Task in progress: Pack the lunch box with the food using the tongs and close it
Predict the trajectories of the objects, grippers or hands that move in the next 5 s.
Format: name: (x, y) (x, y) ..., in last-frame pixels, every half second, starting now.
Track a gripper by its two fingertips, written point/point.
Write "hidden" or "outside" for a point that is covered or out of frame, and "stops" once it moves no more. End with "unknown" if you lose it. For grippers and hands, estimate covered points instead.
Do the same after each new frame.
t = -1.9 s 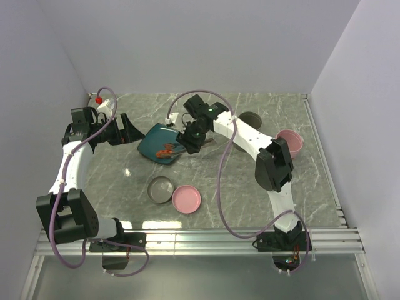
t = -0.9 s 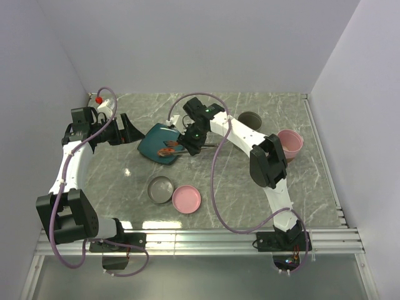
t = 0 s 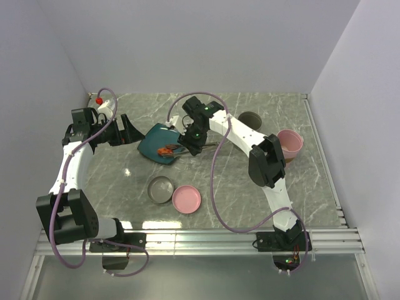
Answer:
metal tongs: (186, 149) (183, 149) (183, 149) (184, 144) (186, 131) (217, 114) (260, 116) (276, 122) (277, 123) (272, 115) (231, 120)
orange food piece: (166, 150) (164, 151) (164, 151) (165, 148) (164, 132) (190, 109) (235, 108) (253, 113) (254, 116) hidden hidden
robot's right gripper: (193, 155)/(195, 148) (189, 155)/(192, 148) (188, 155)/(191, 149) (188, 148)/(191, 143) (189, 135)/(192, 131) (217, 119)/(220, 115) (263, 122)/(269, 119) (276, 130)/(281, 127) (275, 130)/(281, 127) (275, 121)/(282, 118) (225, 130)/(230, 124)

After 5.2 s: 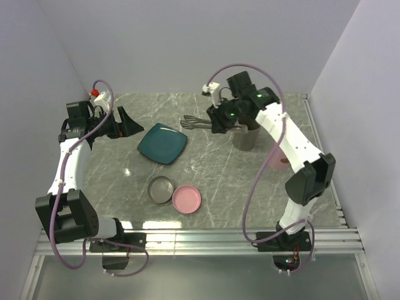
metal tongs: (211, 124) (189, 136) (185, 141) (184, 149) (183, 151) (181, 146) (181, 146) (182, 149) stops
robot's right gripper: (212, 132)/(217, 126) (189, 141)/(193, 136) (184, 148)/(188, 142) (186, 159)/(191, 152) (186, 162)/(193, 151) (184, 156)/(191, 144) (184, 157)/(191, 145) (185, 160)/(192, 148) (184, 164)/(193, 150) (184, 161)/(193, 146) (199, 154)/(209, 138)

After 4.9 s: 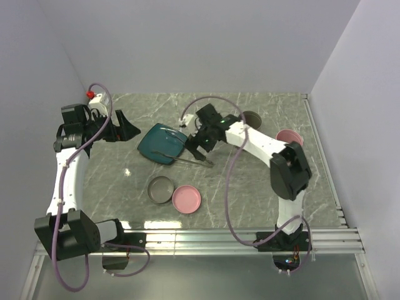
pink round lid: (186, 199) (186, 199) (186, 199) (186, 199) (186, 199) (186, 199) (197, 177) (207, 127) (186, 94) (172, 78) (170, 77)
robot's left gripper: (124, 130)/(140, 130) (120, 130)/(138, 133) (147, 162)/(155, 184) (177, 201)/(170, 214) (180, 203)/(174, 212) (179, 206)/(177, 209) (184, 210)/(183, 210) (200, 123)/(200, 123) (178, 91)/(178, 91) (167, 75)/(167, 75) (165, 73)/(165, 73)
robot's right gripper: (197, 158)/(206, 142) (212, 173)/(221, 154) (232, 163)/(246, 150) (241, 151)/(256, 141) (242, 150)/(257, 141) (244, 149)/(260, 141) (249, 143)/(266, 137) (251, 110)/(268, 101) (237, 96)/(245, 94) (202, 81)/(207, 79) (179, 83)/(182, 82)

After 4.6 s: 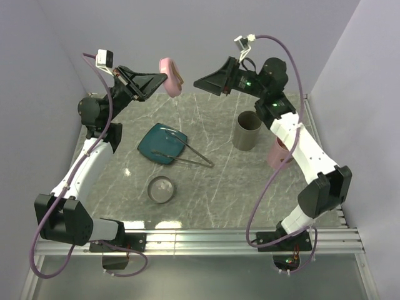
pink round lid: (171, 77) (170, 77) (170, 78) (172, 80) (183, 82) (242, 84) (293, 104) (303, 129) (294, 136) (290, 140) (290, 139)
robot's left gripper: (166, 74)/(166, 74) (165, 73)/(165, 73) (167, 74)/(167, 74) (168, 75)/(168, 75) (172, 84)/(170, 83) (163, 91)/(173, 93) (148, 107)/(165, 113) (146, 112)/(163, 120) stops
robot's right gripper: (194, 83)/(197, 81) (179, 82)/(181, 80) (175, 83)/(178, 81) (176, 81)/(177, 81) (186, 85)/(186, 85) (249, 85)/(249, 85) (311, 106)/(311, 106) (307, 129)/(307, 129) (296, 138)/(296, 138) stops

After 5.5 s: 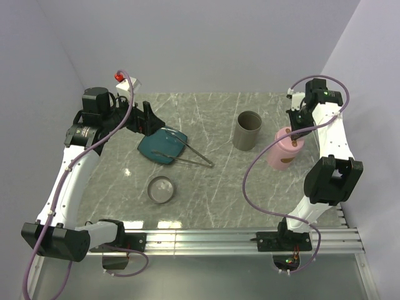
pink round lid: (289, 139) (289, 140) (288, 141) (280, 145) (257, 158) (224, 170) (203, 171) (199, 171) stops
pink cylindrical container: (285, 149) (285, 149) (284, 150) (276, 155) (254, 168) (223, 179) (203, 181) (199, 181) stops
robot's left gripper: (147, 115)/(165, 123) (147, 115)/(165, 123) (147, 115)/(165, 123) (147, 116)/(164, 123) (146, 116)/(163, 122) (127, 120)/(143, 118) (123, 125)/(139, 125) (128, 134)/(141, 137) (139, 165)/(149, 178) (153, 183)/(151, 200) (154, 193)/(150, 204)
robot's right gripper: (293, 139)/(293, 139) (293, 137)/(293, 137) (292, 141)/(292, 141) (286, 143)/(286, 143) (261, 158)/(261, 158) (226, 169)/(226, 169) (202, 169)/(202, 169) (194, 165)/(197, 156) (201, 138)/(207, 129) (222, 127)/(230, 122) (222, 127)/(230, 122)

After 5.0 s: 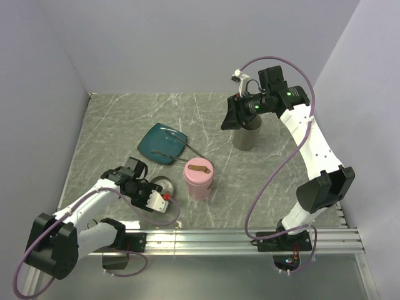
grey round lid: (161, 189) (163, 186) (166, 168) (179, 127) (196, 110) (198, 110) (198, 112) (198, 116) (198, 120) stops
robot's left gripper: (154, 193)/(150, 204) (157, 199)/(156, 201) (164, 182)/(164, 182) (183, 138)/(183, 138) (195, 115)/(195, 115) (195, 113)/(195, 113) (194, 115)/(194, 115) (194, 118)/(194, 119) (194, 123)/(194, 123) (195, 125)/(195, 125) (198, 124)/(195, 126)
robot's right gripper: (222, 127)/(230, 122) (222, 127)/(230, 122) (228, 121)/(237, 116) (233, 113)/(243, 106) (235, 124)/(243, 112) (216, 117)/(221, 101) (222, 130)/(227, 110) (209, 125)/(215, 107) (206, 126)/(210, 112) (203, 126)/(206, 116) (204, 123)/(204, 123)

